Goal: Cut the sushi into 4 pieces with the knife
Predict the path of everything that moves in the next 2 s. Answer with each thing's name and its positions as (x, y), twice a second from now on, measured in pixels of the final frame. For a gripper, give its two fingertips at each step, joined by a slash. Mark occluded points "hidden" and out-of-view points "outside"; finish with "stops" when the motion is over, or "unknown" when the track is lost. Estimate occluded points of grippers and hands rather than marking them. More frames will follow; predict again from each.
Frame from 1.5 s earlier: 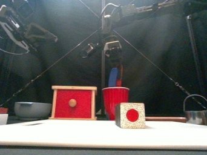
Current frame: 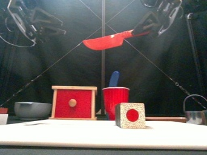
red plastic knife: (112, 41) (110, 50) (109, 54) (109, 59) (109, 61)
left gripper: (62, 23)/(66, 32) (74, 35)/(77, 44) (87, 53)/(84, 59) (93, 58)/(89, 61) (93, 60)/(90, 62)
right gripper: (132, 33)/(134, 35) (133, 42)/(134, 44) (132, 45)/(134, 47) (131, 49)/(133, 51) (132, 51)/(134, 53)

